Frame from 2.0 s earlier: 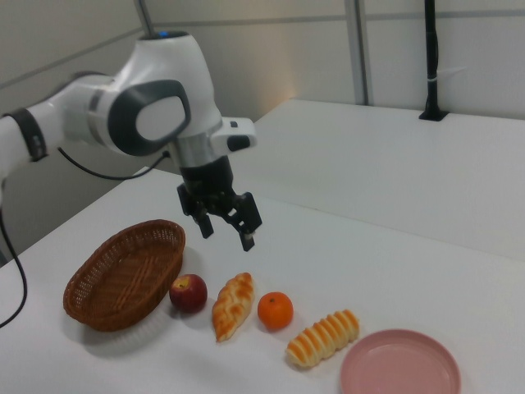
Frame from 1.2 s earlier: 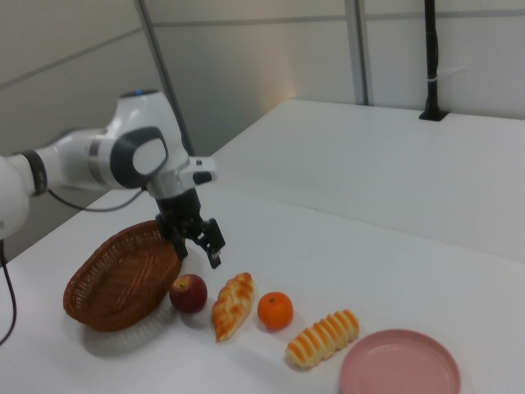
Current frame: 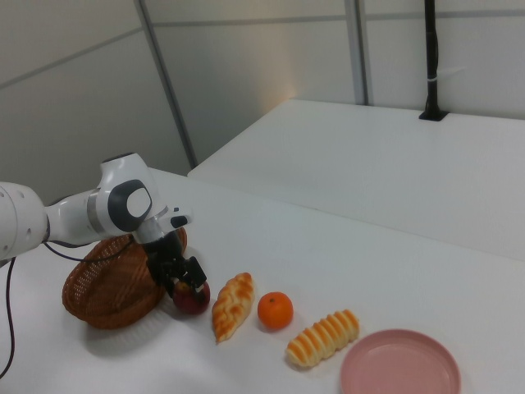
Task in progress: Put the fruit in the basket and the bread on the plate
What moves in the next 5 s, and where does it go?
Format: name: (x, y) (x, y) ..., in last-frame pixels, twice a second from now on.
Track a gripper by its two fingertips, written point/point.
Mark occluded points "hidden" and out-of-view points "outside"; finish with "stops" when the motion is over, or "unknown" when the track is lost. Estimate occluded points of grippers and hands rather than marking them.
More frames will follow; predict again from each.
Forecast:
red apple: (191, 295) (185, 279) (178, 262) (161, 259) (134, 267) (108, 275) stops
orange: (276, 310) (276, 310) (276, 310) (276, 310) (276, 310) (276, 310) (276, 310) (281, 315) (287, 320) (291, 323) (291, 323)
gripper: (200, 299)/(175, 296) (202, 299)/(179, 296) (199, 273)/(176, 269) (146, 257)/(123, 255) (137, 266)/(113, 263) (201, 261)/(178, 254) (251, 292)/(224, 288) (257, 309)/(231, 305) (248, 314)/(225, 311) (244, 313)/(235, 311) (272, 271)/(271, 271)

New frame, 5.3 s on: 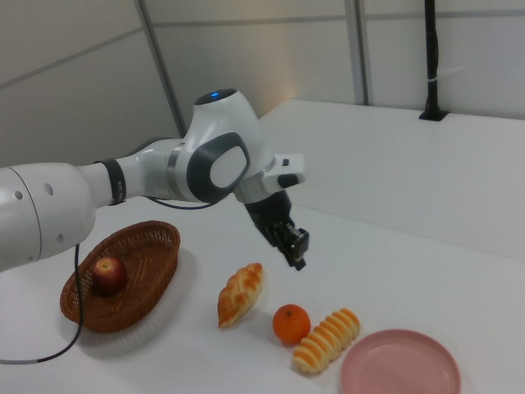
pointed braided bread: (240, 295) (240, 295) (240, 294) (240, 293) (265, 267) (321, 293) (400, 358) (421, 374) stops
gripper: (300, 266)/(295, 264) (240, 276)/(220, 271) (248, 306)/(223, 299) (245, 313)/(229, 308) (252, 286)/(246, 283) (334, 293)/(327, 287) (407, 388)/(398, 380) (423, 372)/(393, 353) (402, 345)/(359, 325) (309, 296)/(275, 286) (291, 310)/(261, 299)

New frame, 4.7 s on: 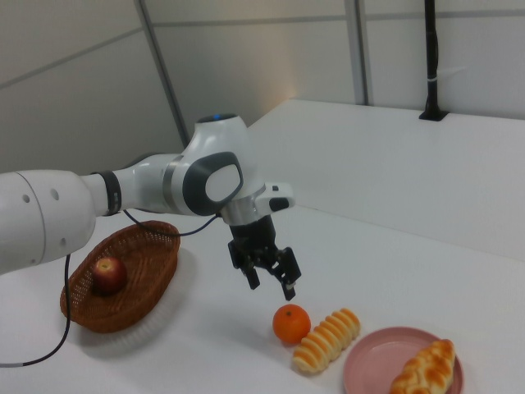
orange: (291, 323) (291, 323) (291, 323) (291, 323) (262, 310) (218, 288) (174, 267) (148, 274) (126, 287) (111, 296) (111, 296)
gripper: (290, 296)/(257, 287) (289, 318)/(260, 306) (295, 322)/(267, 309) (303, 332)/(274, 317) (296, 336)/(273, 324) (275, 299)/(252, 290) (182, 278)/(163, 271) (146, 277)/(128, 272) (141, 277)/(121, 270) (224, 275)/(203, 264) (304, 310)/(278, 294)

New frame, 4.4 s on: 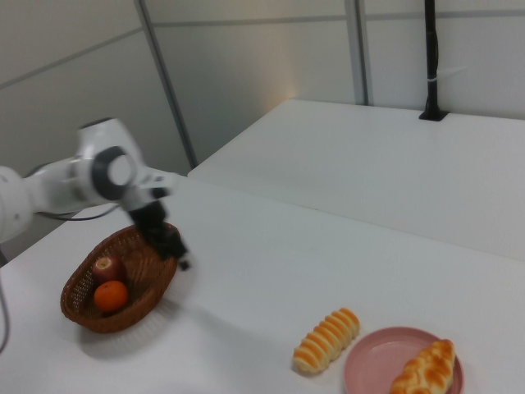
striped bread roll: (326, 341) (326, 341) (326, 341) (331, 335) (342, 321) (371, 341) (382, 358) (378, 361) stops
gripper: (187, 269)/(168, 259) (288, 302)/(264, 287) (326, 331)/(299, 311) (336, 352)/(311, 334) (338, 329)/(326, 321) (385, 357)/(373, 346) (390, 370)/(370, 352) (401, 371)/(367, 344) (322, 315)/(289, 298) (268, 292)/(236, 277) (266, 291)/(234, 276)

